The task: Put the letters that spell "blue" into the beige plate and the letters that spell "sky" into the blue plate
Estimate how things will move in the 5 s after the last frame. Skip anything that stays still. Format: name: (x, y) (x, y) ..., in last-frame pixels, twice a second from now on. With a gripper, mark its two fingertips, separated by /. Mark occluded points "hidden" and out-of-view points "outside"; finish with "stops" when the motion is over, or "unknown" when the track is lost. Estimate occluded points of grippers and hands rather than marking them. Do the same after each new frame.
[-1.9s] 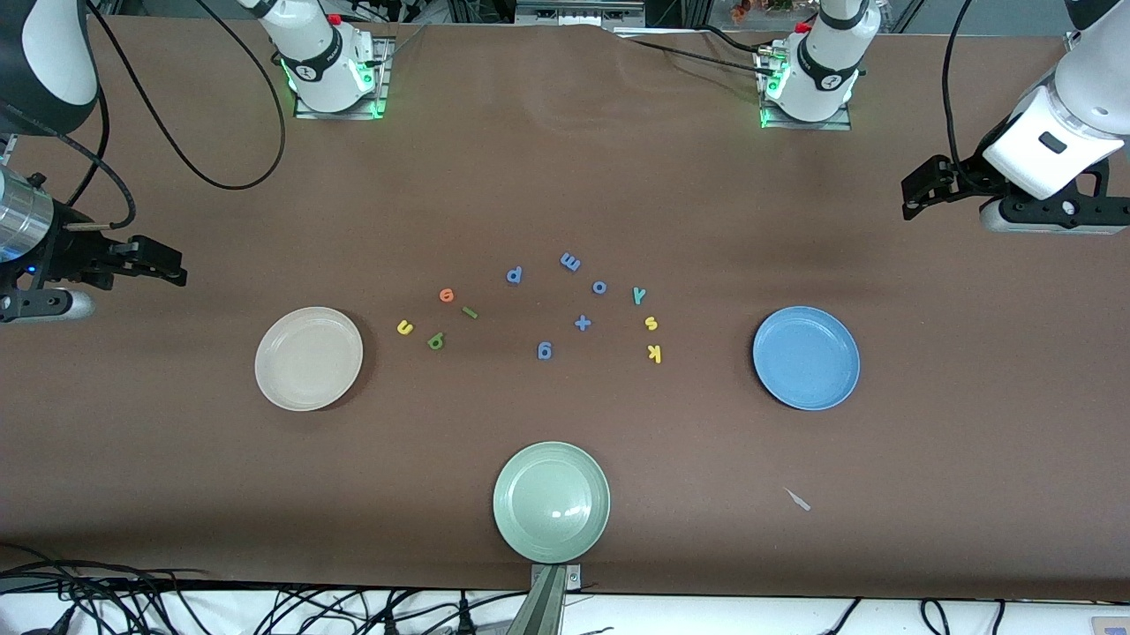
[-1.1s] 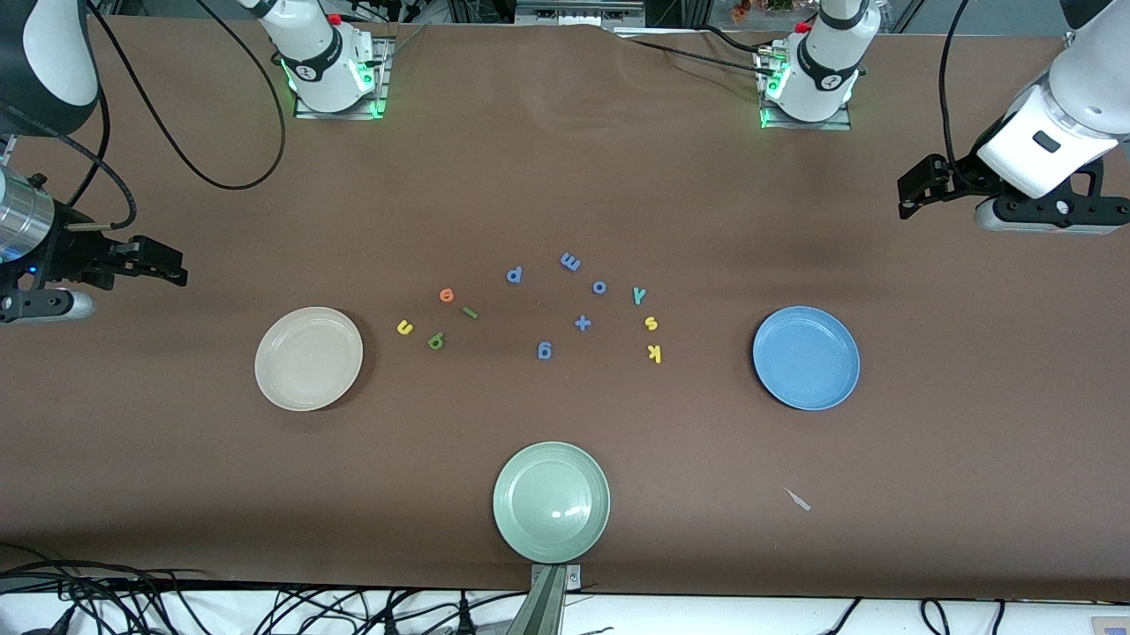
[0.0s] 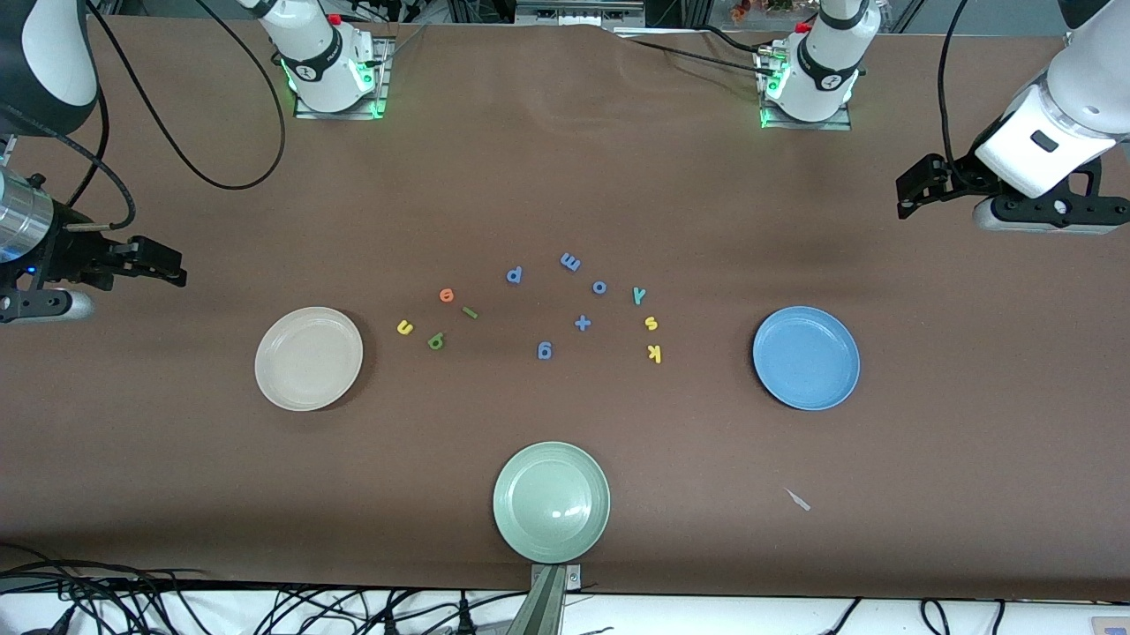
robot's left gripper: (902, 212)/(973, 214) (902, 212)/(973, 214) (902, 212)/(973, 215) (902, 212)/(973, 215) (897, 214)/(967, 217) (830, 238)/(893, 246) (730, 283)/(785, 286) (652, 310)/(699, 309) (633, 319)/(668, 313) (638, 322)/(656, 318) (643, 324)/(653, 321)
robot's right gripper: (116, 285)/(182, 282) (113, 305)/(179, 302) (164, 341)/(226, 336) (251, 317)/(311, 313) (347, 324)/(400, 327) (366, 329)/(412, 339) (377, 324)/(419, 335) (383, 319)/(422, 328) (385, 322)/(419, 330) (397, 328)/(412, 332) (385, 328)/(398, 331)

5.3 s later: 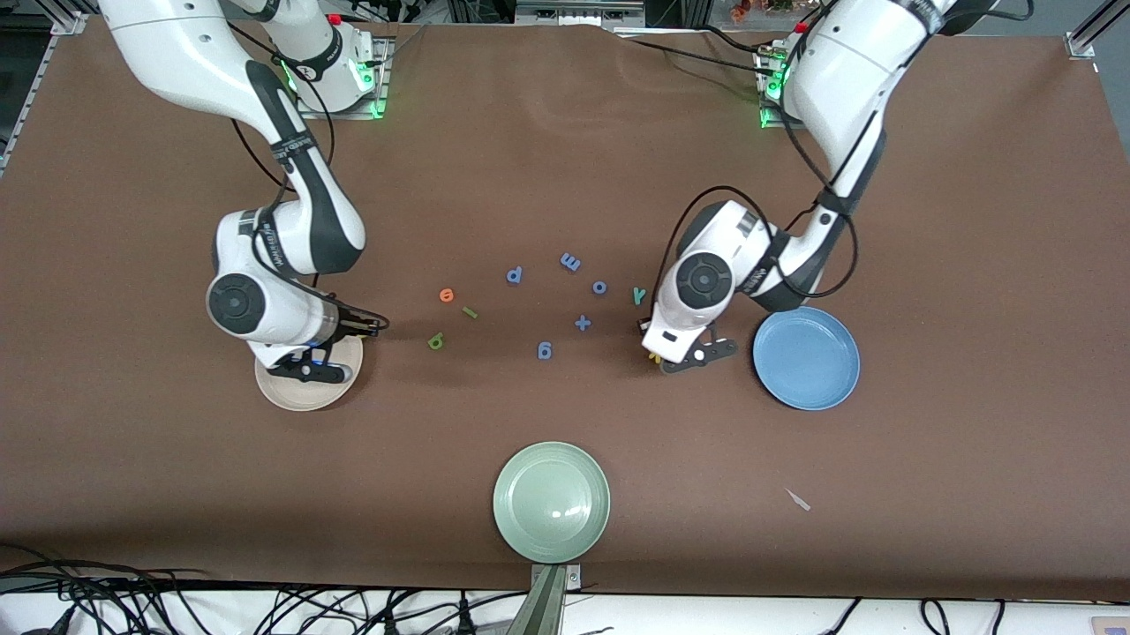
green letter b: (436, 340) (436, 340) (436, 340) (436, 340) (436, 340) hidden hidden hidden hidden (344, 347) (344, 347)
yellow letter k: (655, 353) (655, 353) (655, 353) (655, 353) (655, 353) hidden hidden hidden hidden (796, 367) (796, 367)
robot's left gripper: (663, 326)/(673, 322) (764, 346)/(776, 345) (780, 346)/(803, 346) (709, 342)/(758, 345) (649, 345)/(696, 350) (642, 350)/(665, 352) (675, 354)/(687, 355) (773, 365)/(785, 367) (779, 358)/(811, 366) (697, 322)/(745, 330) (631, 286)/(675, 294)
robot's right gripper: (355, 328)/(368, 330) (327, 330)/(350, 332) (332, 331)/(358, 334) (391, 333)/(415, 340) (420, 334)/(444, 343) (426, 335)/(449, 343) (430, 337)/(440, 340) (374, 332)/(386, 334) (324, 333)/(337, 333) (319, 331)/(354, 334) (352, 324)/(389, 331)

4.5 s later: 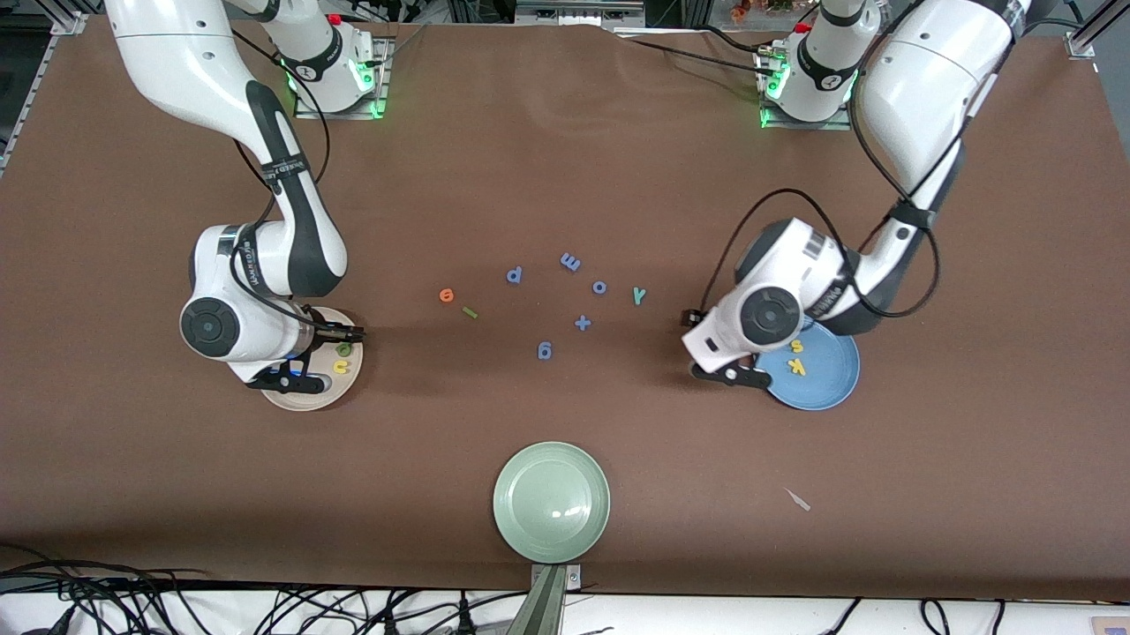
teal letter y: (639, 295) hidden hidden hidden hidden hidden hidden hidden (810, 342) stops
robot's left gripper: (697, 322)/(745, 330) (631, 286)/(675, 294) (624, 287)/(662, 295) (635, 293)/(647, 295) (668, 300)/(681, 302) (767, 323)/(780, 328) (791, 327)/(803, 333) (808, 332)/(837, 343) (835, 302)/(897, 318) (894, 278)/(972, 288) (898, 250)/(971, 254)
robot's right gripper: (319, 331)/(354, 334) (352, 324)/(389, 331) (411, 313)/(445, 324) (417, 308)/(451, 320) (421, 294)/(454, 306) (424, 289)/(457, 301) (429, 290)/(456, 300) (436, 293)/(450, 298) (426, 293)/(439, 297) (347, 302)/(362, 303) (307, 310)/(325, 312)

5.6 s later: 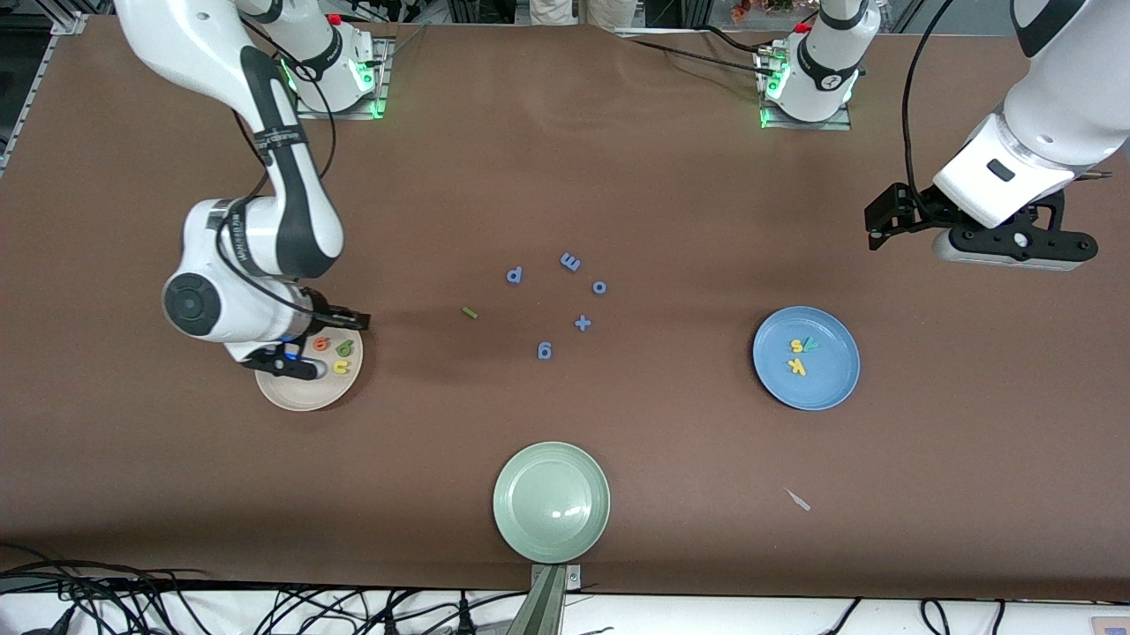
robot's left gripper: (874, 243)/(947, 249) (877, 239)/(950, 245) (898, 243)/(971, 246) (902, 243)/(975, 246) (940, 244)/(1011, 241) (928, 240)/(1000, 239) stops
robot's right gripper: (329, 312)/(367, 320) (420, 317)/(456, 330) (450, 316)/(484, 331) (457, 308)/(489, 322) (457, 305)/(485, 318) (462, 306)/(480, 314) (463, 306)/(479, 314) (461, 308)/(476, 315) (458, 309)/(473, 316) (395, 308)/(413, 312) (357, 311)/(375, 313)

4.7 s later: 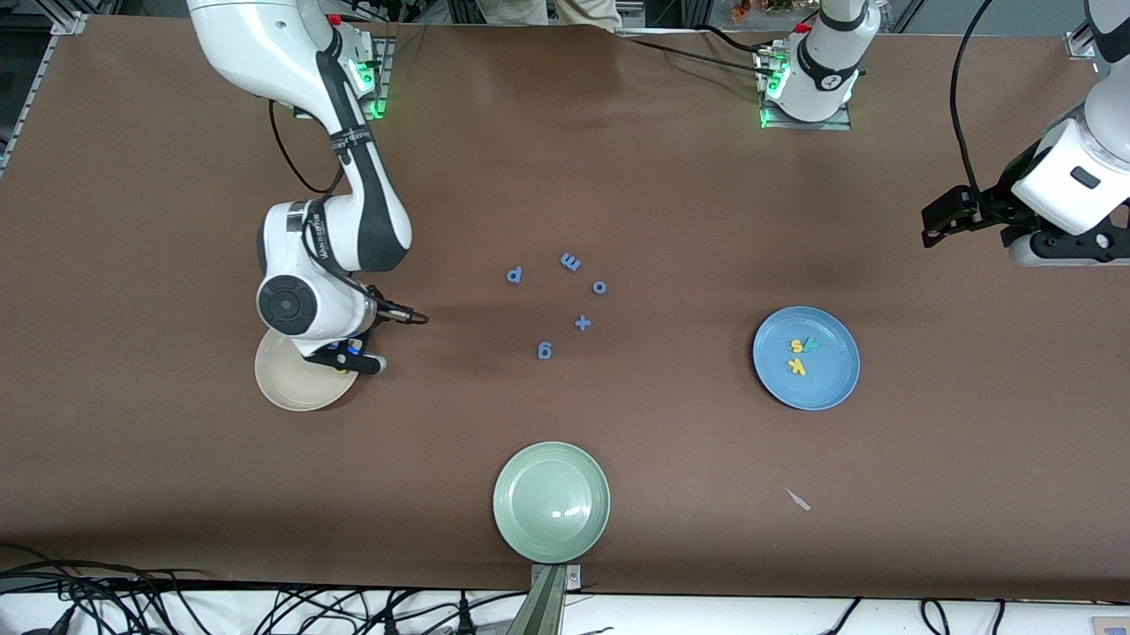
robot's left gripper: (927, 240)/(999, 239) (927, 240)/(999, 239) (927, 240)/(999, 239) (927, 240)/(999, 239) (927, 240)/(1000, 239) (927, 240)/(1000, 239) (927, 240)/(1000, 239) (919, 238)/(991, 239) (911, 237)/(984, 238) stops
robot's right gripper: (381, 308)/(398, 312) (347, 313)/(365, 314) (312, 318)/(331, 318) (293, 323)/(323, 322) (263, 337)/(314, 336) (244, 327)/(300, 327) (203, 288)/(267, 284) (152, 264)/(219, 257) (128, 242)/(195, 233) (126, 226)/(194, 217) (125, 219)/(193, 217)

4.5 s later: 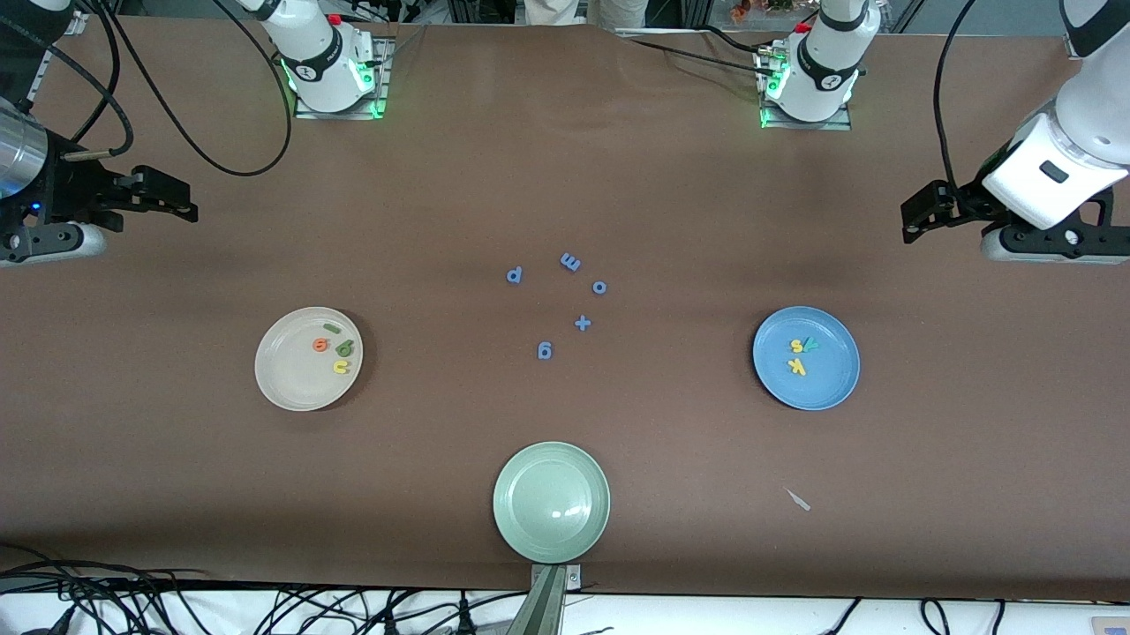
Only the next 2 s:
robot's right gripper: (126, 226)/(194, 217) (125, 219)/(193, 217) (123, 192)/(191, 196) (123, 193)/(193, 194) (119, 219)/(190, 219)

